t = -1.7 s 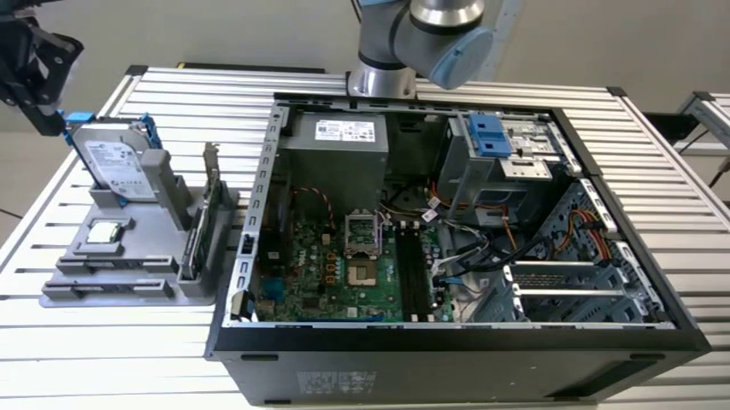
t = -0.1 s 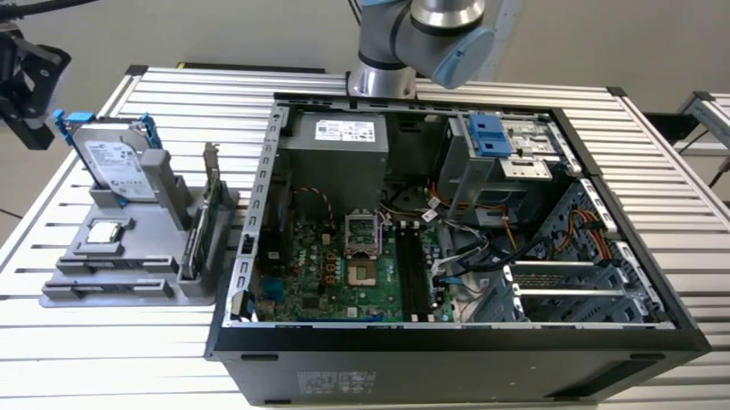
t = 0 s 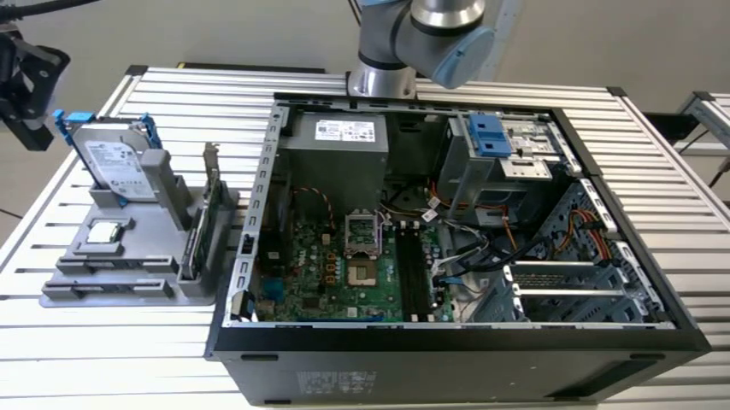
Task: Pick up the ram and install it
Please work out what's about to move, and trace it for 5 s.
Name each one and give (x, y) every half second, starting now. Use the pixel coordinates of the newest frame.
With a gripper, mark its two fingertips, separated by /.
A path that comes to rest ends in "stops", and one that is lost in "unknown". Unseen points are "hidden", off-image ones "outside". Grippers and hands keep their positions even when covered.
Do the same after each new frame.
gripper: (40, 144)/(40, 144) (36, 148)/(36, 148) (32, 153)/(32, 153) (29, 157)/(29, 157) (25, 161)/(25, 161) stops

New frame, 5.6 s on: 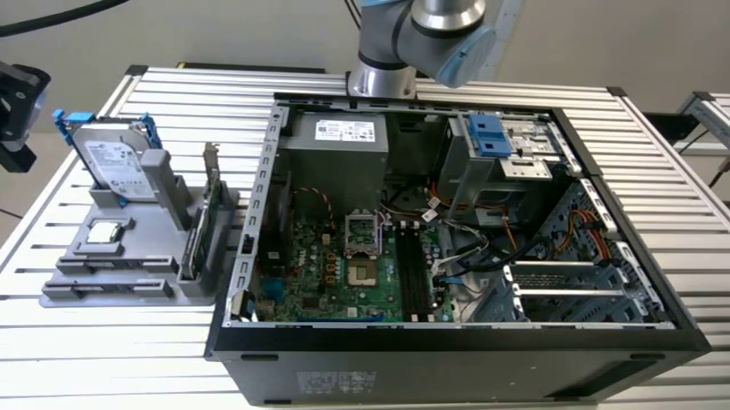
gripper: (22, 165)/(22, 165) (22, 165)/(22, 165) (22, 165)/(22, 165) (22, 165)/(22, 165) (22, 165)/(22, 165) (23, 165)/(23, 165) (23, 165)/(23, 165) (62, 161)/outside (61, 163)/outside (60, 164)/outside (25, 166)/(25, 166)

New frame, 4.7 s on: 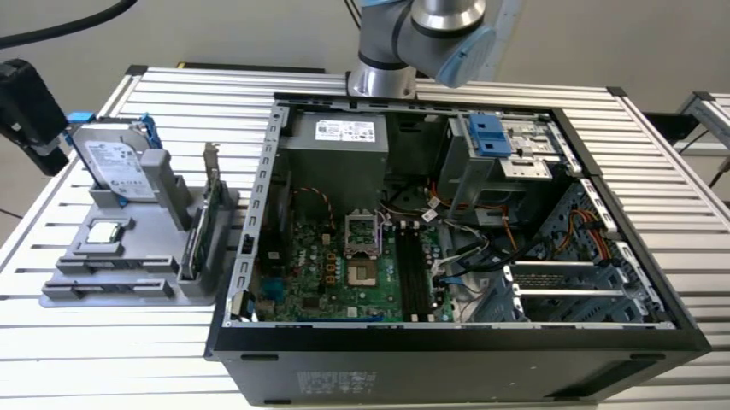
gripper: (24, 166)/(24, 166) (25, 166)/(25, 166) (25, 166)/(25, 166) (53, 171)/outside (51, 174)/outside (48, 176)/outside (40, 174)/(3, 147) (28, 168)/(28, 168) (28, 168)/(28, 168) (41, 182)/outside (39, 183)/outside

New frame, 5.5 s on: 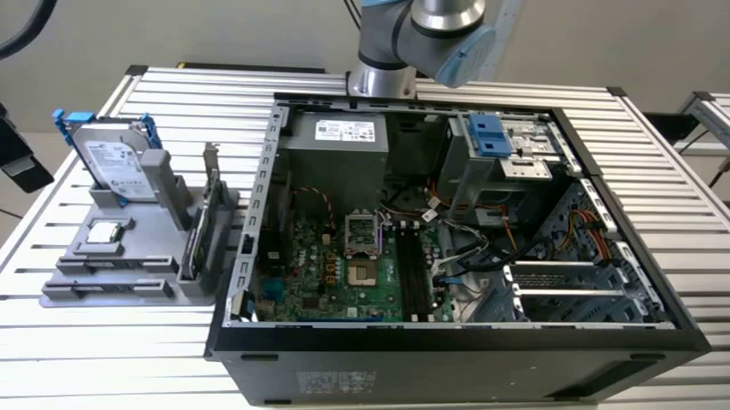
gripper: (37, 184)/(2, 134) (35, 185)/(3, 134) (33, 186)/(4, 133) (30, 186)/(4, 133) (27, 188)/(7, 132) (22, 191)/(12, 132) (18, 193)/(16, 131) (15, 193)/(17, 131) (11, 194)/(17, 131) (7, 195)/(18, 131) (4, 196)/(19, 131)

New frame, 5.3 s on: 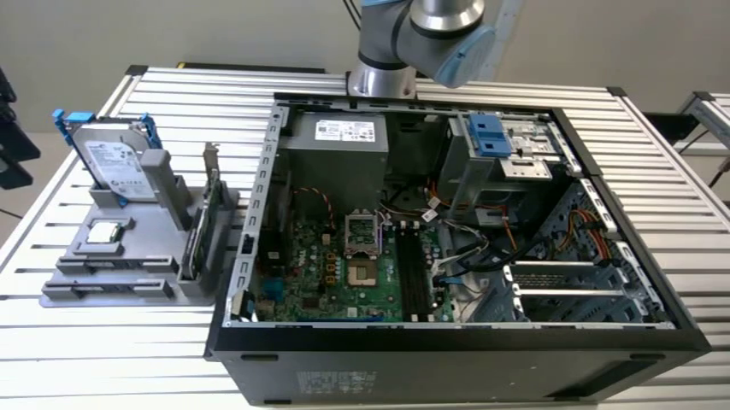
gripper: (2, 196)/(20, 131) outside/(24, 131) outside/(22, 132) outside/(23, 133) outside/(27, 134) outside/(30, 135) outside/(30, 136) outside/(33, 138) outside/(36, 143) outside/(38, 146) outside/(40, 149)

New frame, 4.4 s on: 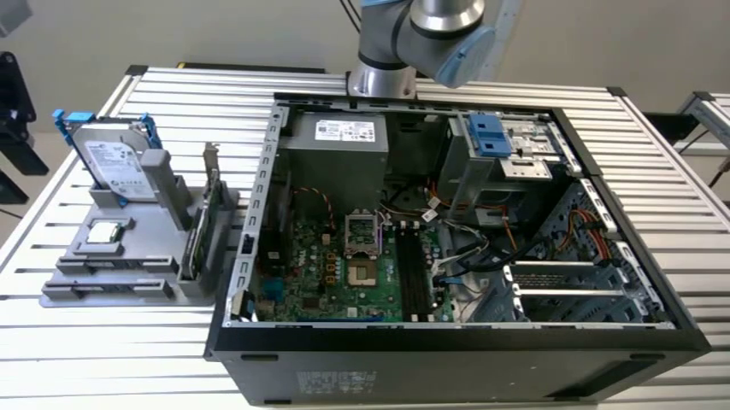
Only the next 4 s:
gripper: outside/(38, 146) outside/(40, 149) outside/(42, 151) outside/(44, 154) outside/(45, 156) outside/(47, 158) (1, 230)/(48, 161) stops

